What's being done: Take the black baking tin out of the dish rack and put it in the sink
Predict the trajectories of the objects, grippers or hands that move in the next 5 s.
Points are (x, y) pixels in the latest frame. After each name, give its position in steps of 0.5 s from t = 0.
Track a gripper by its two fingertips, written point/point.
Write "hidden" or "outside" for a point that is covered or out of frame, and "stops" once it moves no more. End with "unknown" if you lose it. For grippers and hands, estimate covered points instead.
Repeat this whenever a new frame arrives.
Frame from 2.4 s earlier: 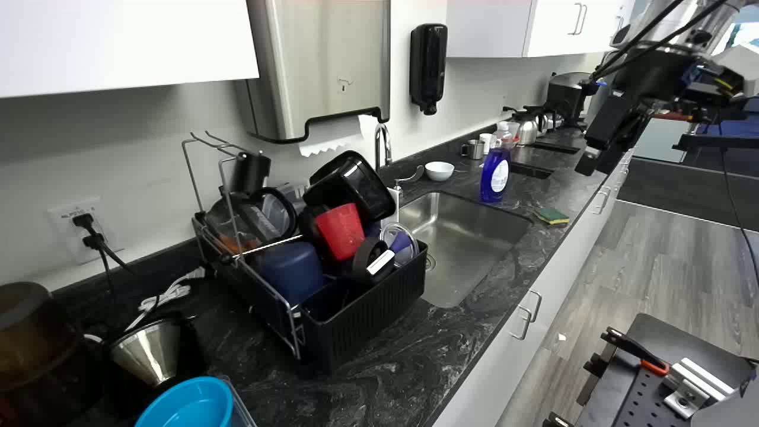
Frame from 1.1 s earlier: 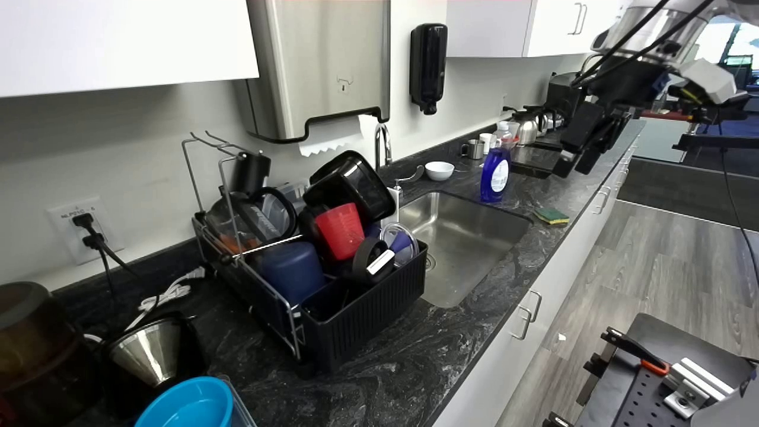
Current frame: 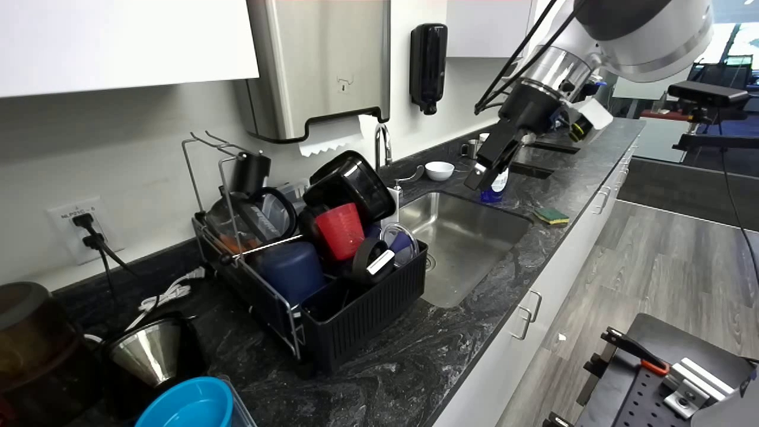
black baking tin: (350, 189) (350, 189) (350, 189) (350, 189) (350, 189) (350, 189) (350, 189) (348, 189) (345, 184) (344, 158) (357, 129)
gripper: (479, 188)/(469, 188) (446, 193)/(435, 192) (442, 194)/(429, 192) (427, 165)/(412, 156) (401, 163)/(392, 148) (388, 176)/(386, 166) (368, 183)/(368, 178) (358, 190)/(358, 188) (351, 186)/(351, 186) (347, 149)/(347, 149) (365, 118)/(365, 117)

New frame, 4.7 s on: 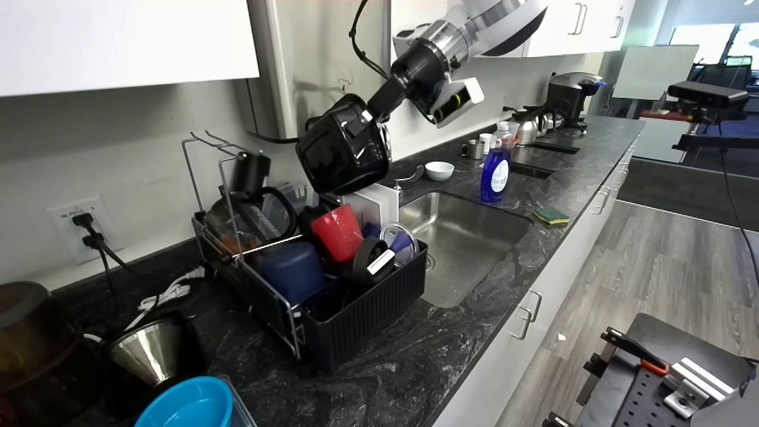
black baking tin: (344, 146) (364, 120) (394, 130) (425, 142) (453, 158) (470, 188) (469, 220) (461, 231) (457, 232) (458, 240) (460, 246)
gripper: (349, 136)/(350, 136) (375, 104)/(376, 103) (404, 83)/(404, 83) (421, 127)/(421, 127) (448, 159)/(448, 159) (458, 196)/(457, 196) (457, 228)/(457, 229) (446, 239)/(445, 239) (443, 240)/(443, 240) (444, 248)/(443, 249) (448, 254)/(447, 254)

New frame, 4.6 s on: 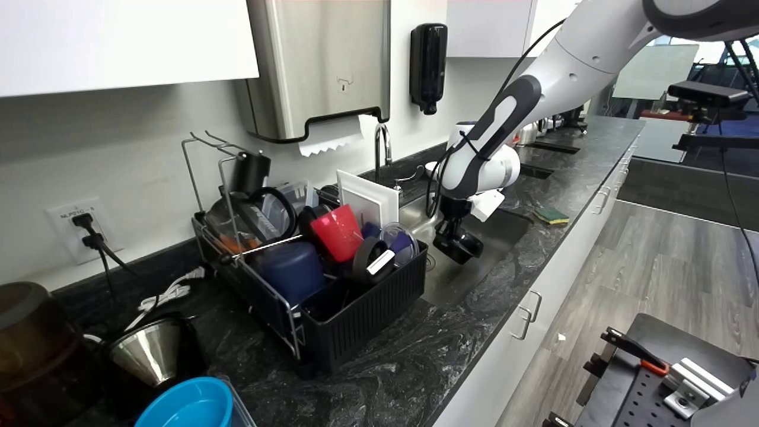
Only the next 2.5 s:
black baking tin: (458, 242) (460, 246) (461, 252) stops
gripper: (445, 249)/(444, 250) (448, 254)/(447, 255) (451, 254)/(447, 257) (451, 240)/(441, 251) (445, 218)/(432, 232) (453, 196)/(438, 210)

